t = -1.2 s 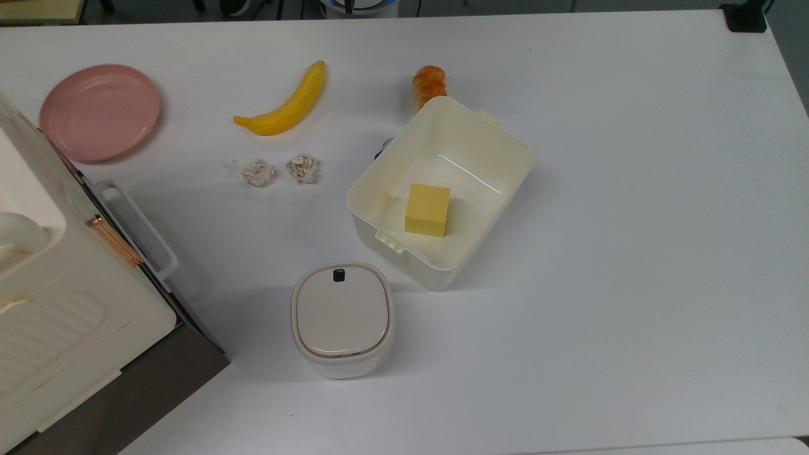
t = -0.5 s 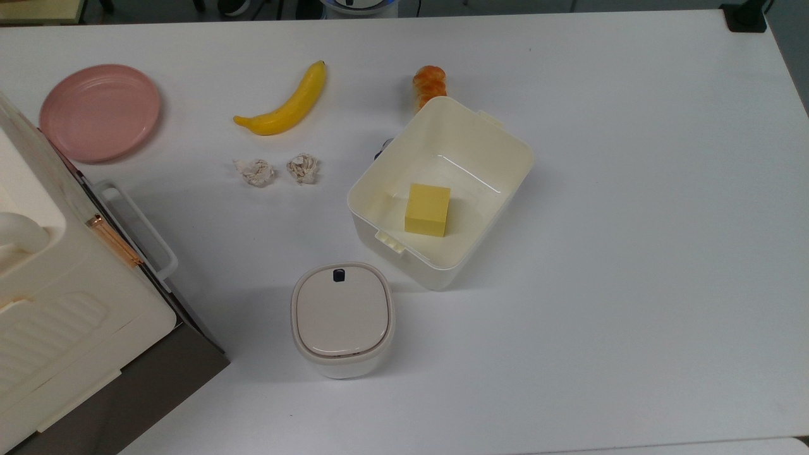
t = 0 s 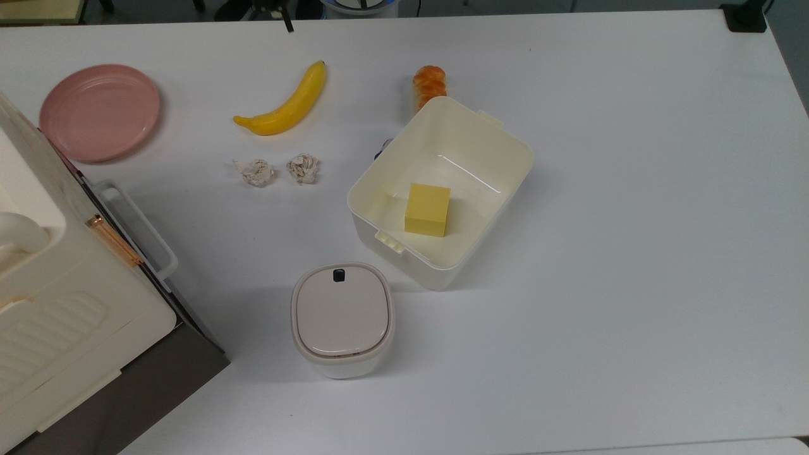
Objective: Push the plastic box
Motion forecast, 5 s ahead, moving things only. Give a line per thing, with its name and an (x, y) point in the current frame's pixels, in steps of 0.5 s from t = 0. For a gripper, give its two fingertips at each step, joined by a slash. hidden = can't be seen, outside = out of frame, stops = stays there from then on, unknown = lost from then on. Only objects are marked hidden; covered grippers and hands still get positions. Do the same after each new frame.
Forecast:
cream plastic box: (440, 191) (440, 191) (440, 191) (440, 191) (440, 191) (440, 191) (440, 191) (441, 192) (448, 199) (459, 210) (471, 222)
yellow cube: (427, 210) (427, 210) (427, 210) (427, 210) (427, 210) (427, 210) (427, 210) (428, 211) (434, 217) (444, 227) (454, 238)
gripper: (291, 24)/(358, 6) (312, 74)/(357, 35) (330, 119)/(367, 81) (332, 129)/(365, 88) (340, 140)/(371, 99) (358, 158)/(389, 118) (361, 162)/(397, 126) (362, 168)/(399, 133) (362, 174)/(401, 140) (381, 187)/(420, 153) (382, 201)/(421, 167)

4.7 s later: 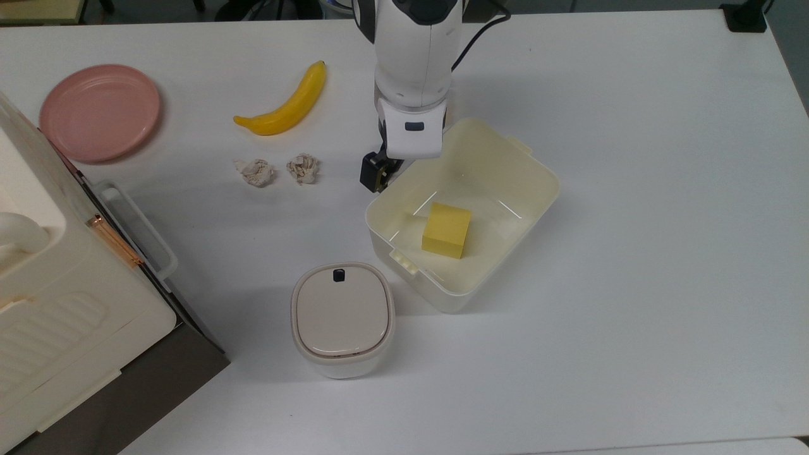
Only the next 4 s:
cream plastic box: (463, 214) (477, 228) (493, 240) (503, 248) stops
yellow cube: (446, 230) (459, 243) (474, 255) (483, 263) stops
gripper: (382, 192)/(421, 158) (388, 210)/(427, 175) (408, 222)/(446, 187) (411, 226)/(450, 190) (376, 201)/(424, 168) (281, 29)/(356, 25) (284, 21)/(355, 31) (297, 29)/(366, 38) (296, 29)/(364, 37)

